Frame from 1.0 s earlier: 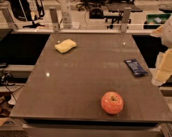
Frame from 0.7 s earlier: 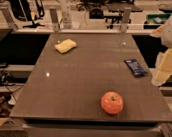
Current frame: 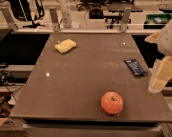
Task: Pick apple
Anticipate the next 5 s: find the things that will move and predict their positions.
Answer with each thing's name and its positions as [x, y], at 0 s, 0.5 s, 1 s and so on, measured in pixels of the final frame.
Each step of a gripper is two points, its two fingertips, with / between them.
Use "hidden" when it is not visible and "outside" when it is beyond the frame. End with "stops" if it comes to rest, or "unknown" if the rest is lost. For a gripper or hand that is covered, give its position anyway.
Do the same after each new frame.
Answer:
red apple: [112, 103] [112, 103] [112, 103] [112, 103] [112, 103] [112, 104] [112, 105] [111, 97] [111, 86] [113, 72] [116, 59]
robot gripper: [146, 40]/[152, 91] [133, 52]/[143, 103] [121, 65]/[134, 116] [115, 74]/[128, 127] [110, 80]/[123, 129] [108, 87]/[117, 126] [106, 94]/[112, 119] [106, 86]/[111, 111] [106, 74]/[110, 100] [108, 61]/[112, 86] [111, 47]/[114, 72]

